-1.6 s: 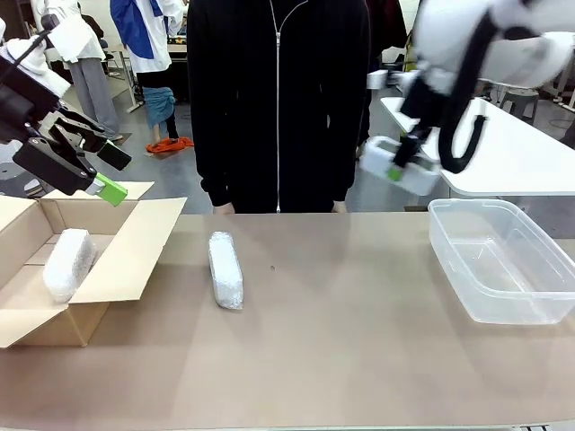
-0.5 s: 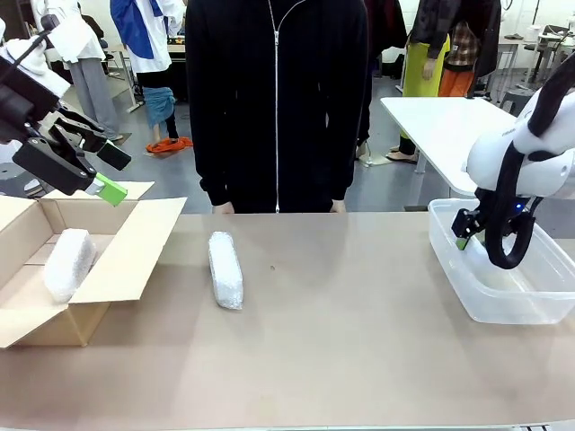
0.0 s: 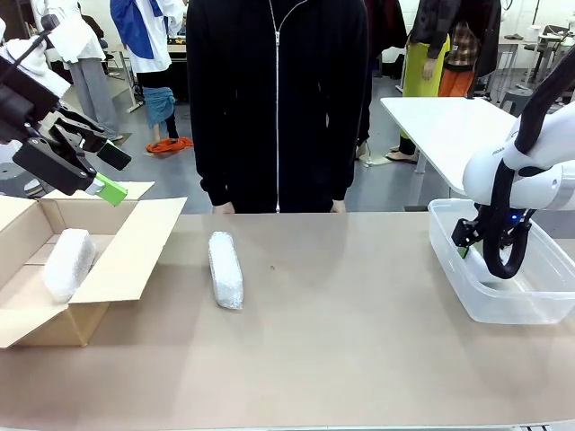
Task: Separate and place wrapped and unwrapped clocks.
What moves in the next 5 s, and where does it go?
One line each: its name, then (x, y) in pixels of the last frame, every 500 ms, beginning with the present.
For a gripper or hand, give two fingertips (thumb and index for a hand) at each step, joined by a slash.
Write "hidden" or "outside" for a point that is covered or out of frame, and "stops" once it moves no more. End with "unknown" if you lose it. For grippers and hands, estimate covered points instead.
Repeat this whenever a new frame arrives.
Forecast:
robot's right gripper: (495, 255)/(462, 256) (510, 235)/(470, 235) (541, 176)/(495, 178) (546, 171)/(500, 174) (545, 173)/(499, 176) (545, 173)/(499, 176) (545, 173)/(499, 176) (471, 159)/(438, 172) (404, 169)/(392, 195) (426, 180)/(429, 209) (424, 185)/(425, 213)

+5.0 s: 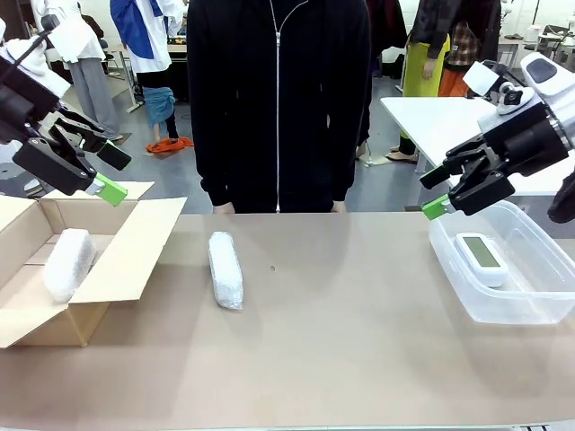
hand on the left: (234, 222)/(227, 233) (237, 206)/(225, 224) (241, 189)/(223, 216) (245, 173)/(221, 207) (246, 171)/(220, 203) (248, 168)/(222, 199) (252, 168)/(226, 199) (255, 168)/(229, 199) (256, 170)/(231, 201) stops
robot's left gripper: (122, 199)/(128, 166) (122, 199)/(128, 166) (122, 199)/(128, 166) (122, 199)/(128, 166) (122, 199)/(128, 166) (122, 199)/(128, 166) (164, 223)/(144, 195) (180, 252)/(127, 246) (201, 237)/(145, 249) (214, 245)/(160, 256) (232, 263)/(185, 279)

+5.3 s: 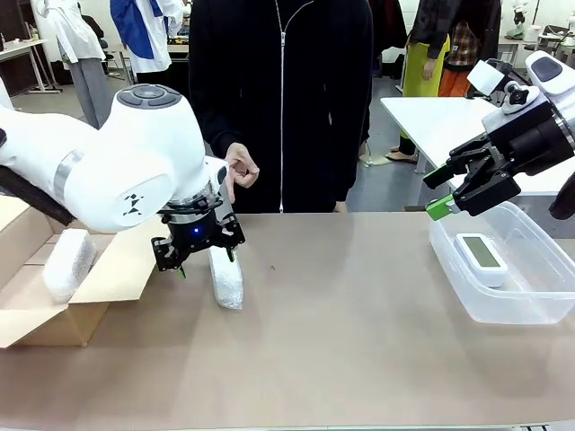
bubble-wrapped clock: (226, 270) (226, 270) (226, 270) (226, 271) (226, 271) (226, 270) (228, 268) (216, 251) (202, 233) (200, 228) (199, 226)
hand on the left: (258, 171)/(233, 202) (258, 171)/(233, 202) (258, 171)/(233, 202) (258, 172)/(233, 202) (259, 172)/(233, 202) (257, 150)/(237, 172) (252, 93)/(244, 97) (233, 174)/(227, 183) (233, 219)/(227, 230) stops
robot's left gripper: (229, 260)/(184, 276) (236, 250)/(194, 263) (243, 255)/(201, 265) (241, 266)/(200, 275) (234, 269)/(207, 276) (229, 272)/(217, 275) (236, 267)/(214, 274) (233, 248)/(206, 256) (217, 216)/(183, 222) stops

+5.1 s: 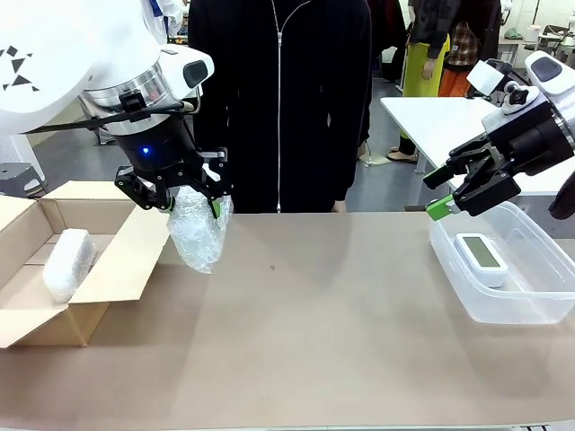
bubble-wrapped clock: (199, 225) (199, 225) (199, 225) (165, 220) (86, 214) (51, 220) (66, 230) (58, 239) (39, 246) (33, 251) (40, 246)
bubble-wrapped clock: (69, 264) (69, 264) (69, 264) (69, 264) (69, 264) (69, 264) (68, 265) (62, 267) (51, 269) (45, 272) (44, 273)
robot's left gripper: (217, 214)/(184, 220) (217, 214)/(184, 220) (217, 214)/(184, 220) (207, 217)/(174, 223) (73, 200)/(38, 209) (71, 216)/(42, 228) (74, 223)/(49, 235) (69, 230)/(44, 243) (44, 232)/(4, 250) (52, 242)/(7, 261) (60, 232)/(13, 252)

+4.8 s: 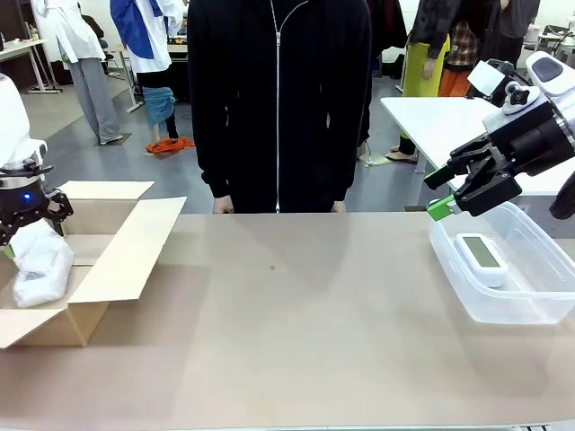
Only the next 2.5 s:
robot's left gripper: (58, 235)/(12, 255) (56, 219)/(7, 240) (40, 181)/outside (35, 173)/outside stops

